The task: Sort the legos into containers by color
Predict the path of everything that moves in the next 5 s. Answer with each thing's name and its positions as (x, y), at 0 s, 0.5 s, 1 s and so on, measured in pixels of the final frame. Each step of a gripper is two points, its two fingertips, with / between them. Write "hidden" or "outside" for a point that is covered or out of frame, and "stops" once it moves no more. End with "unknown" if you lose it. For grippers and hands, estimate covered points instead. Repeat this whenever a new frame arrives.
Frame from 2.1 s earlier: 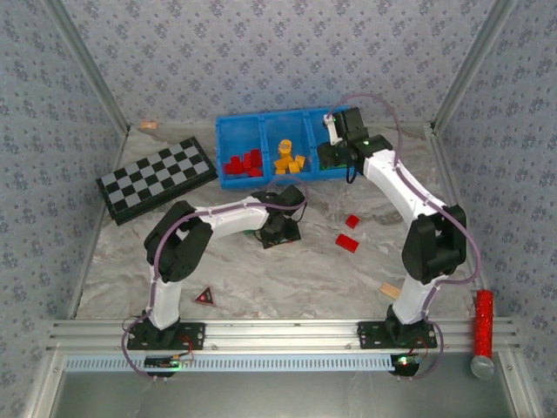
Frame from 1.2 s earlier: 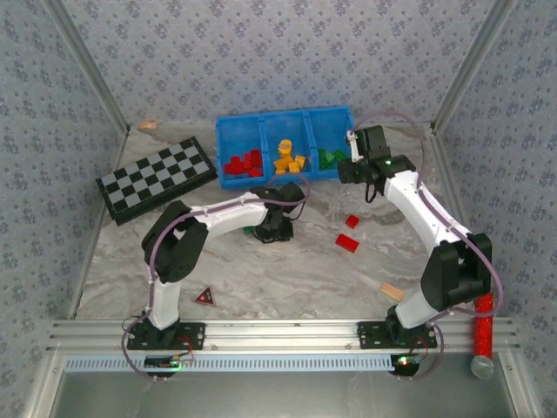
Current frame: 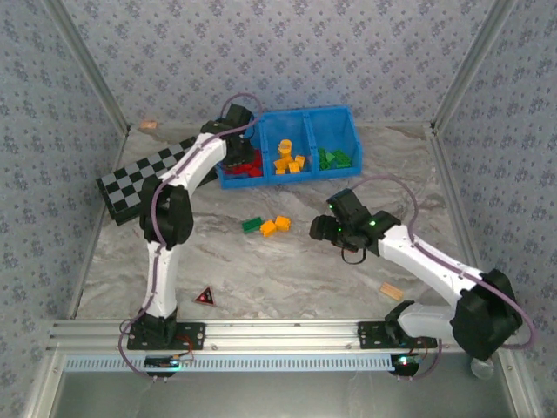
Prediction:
robot's left gripper: (239, 162)/(246, 160) (235, 166)/(244, 163) (232, 164)/(247, 158) (220, 144)/(237, 138) (208, 161)/(225, 156) (204, 161)/(222, 155) (202, 169)/(220, 164) (218, 217)/(237, 213) (260, 247)/(280, 245) (286, 245)/(308, 246) (304, 233)/(325, 241)
robot's right gripper: (316, 231)/(339, 239) (290, 217)/(312, 226) (276, 216)/(298, 224) (274, 222)/(294, 228) (274, 219)/(290, 223) (278, 216)/(293, 221) (283, 218)/(294, 221) (301, 216)/(313, 216) (293, 153)/(305, 151) (290, 157)/(300, 153) (283, 161)/(300, 153)

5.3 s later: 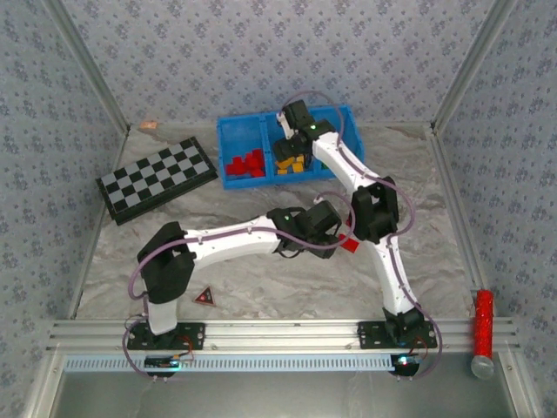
small red lego brick: (352, 221) hidden hidden hidden hidden hidden hidden hidden hidden hidden (249, 164)
robot's left gripper: (310, 233)/(330, 244) (324, 232)/(342, 245) (342, 225)/(360, 237) (348, 218)/(364, 228) (340, 219)/(354, 226) (344, 219)/(352, 223) (329, 211)/(337, 214) (276, 168)/(284, 168) (248, 151)/(255, 151) (245, 159)/(251, 158) (240, 164)/(254, 161)
robot's right gripper: (281, 153)/(301, 145) (287, 122)/(312, 113) (306, 132)/(338, 121) (327, 155)/(360, 147) (334, 156)/(368, 150) (338, 159)/(372, 153) (343, 163)/(377, 158) (332, 183)/(361, 177) (301, 210)/(328, 210) (274, 230)/(300, 220) (263, 232)/(282, 212)

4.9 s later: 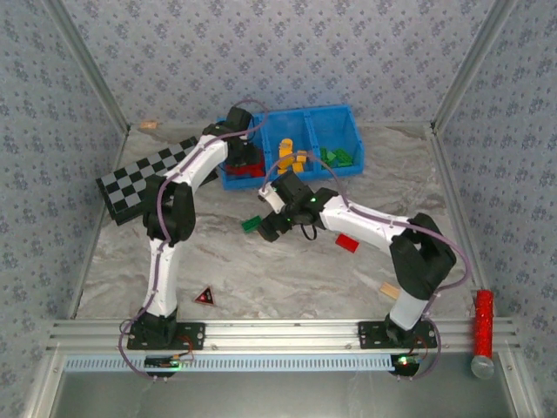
robot's left gripper: (241, 163)/(254, 161) (237, 158)/(256, 155) (219, 133)/(244, 129) (186, 143)/(221, 142) (171, 158)/(207, 162) (173, 179)/(209, 185) (186, 189)/(220, 196) (226, 206)/(256, 220) (287, 225)/(307, 250) (328, 229)/(351, 249) (333, 234)/(359, 251)
robot's right gripper: (264, 229)/(284, 210) (261, 240)/(278, 220) (260, 238)/(271, 224) (273, 236)/(281, 228) (289, 172)/(300, 165) (284, 149)/(294, 144) (288, 165)/(298, 160) (288, 162)/(302, 154) (302, 129)/(324, 117) (346, 138)/(380, 130) (362, 146)/(395, 146)

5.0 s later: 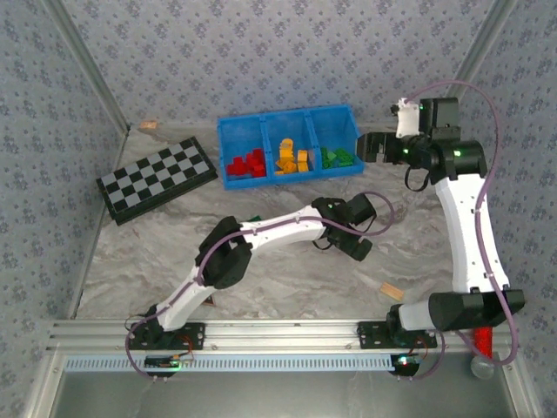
robot's left gripper: (333, 234)/(359, 251) (335, 235)/(361, 251) (336, 235)/(358, 247) (332, 236)/(349, 245) (286, 189)/(304, 195) (246, 158)/(264, 161) (241, 146)/(259, 148) (239, 148)/(256, 149) (236, 152)/(257, 152) (234, 148)/(255, 147) (239, 141)/(249, 141)
robot's right gripper: (362, 146)/(395, 146) (365, 152)/(397, 152) (364, 157)/(396, 159) (368, 162)/(400, 163) (348, 195)/(375, 178) (305, 248)/(314, 210) (286, 256)/(282, 220) (273, 250)/(267, 218) (265, 249)/(258, 219) (254, 246)/(247, 218) (252, 244)/(245, 217)

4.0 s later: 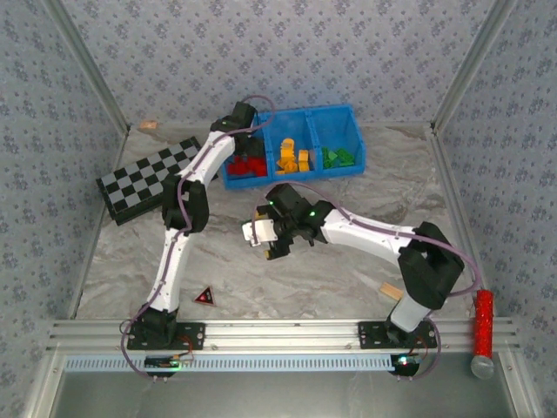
green lego brick: (252, 225) (252, 225) (252, 225) (252, 225) (253, 225) (253, 227) hidden (336, 160) (335, 159) (335, 157) (335, 153)
robot's left gripper: (236, 152)/(257, 152) (234, 148)/(255, 148) (239, 141)/(249, 141) (202, 131)/(210, 130) (165, 155)/(174, 154) (153, 169)/(163, 169) (157, 170)/(167, 170) (159, 170)/(168, 170) (159, 166)/(169, 166) (160, 165)/(169, 165) (154, 165)/(166, 165)
robot's right gripper: (265, 249)/(258, 219) (255, 246)/(247, 218) (252, 244)/(245, 217) (255, 236)/(249, 211) (255, 235)/(251, 221) (261, 235)/(258, 227) (319, 187)/(323, 179) (338, 157)/(345, 151) (333, 146)/(339, 141) stops

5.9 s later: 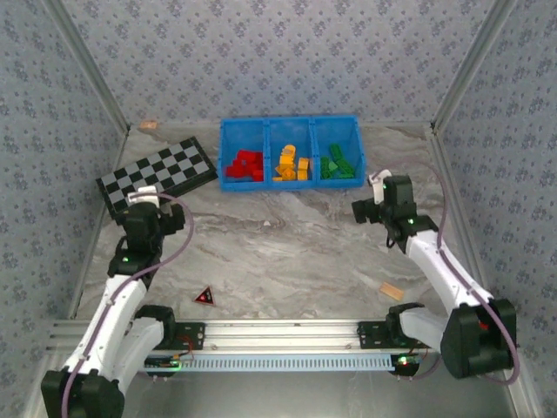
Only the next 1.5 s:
robot's left gripper: (137, 211)/(172, 205) (147, 216)/(178, 210) (153, 201)/(183, 197) (154, 201)/(184, 197)
robot's right gripper: (360, 204)/(392, 196) (367, 215)/(399, 213) (362, 206)/(392, 203) (365, 203)/(394, 201)

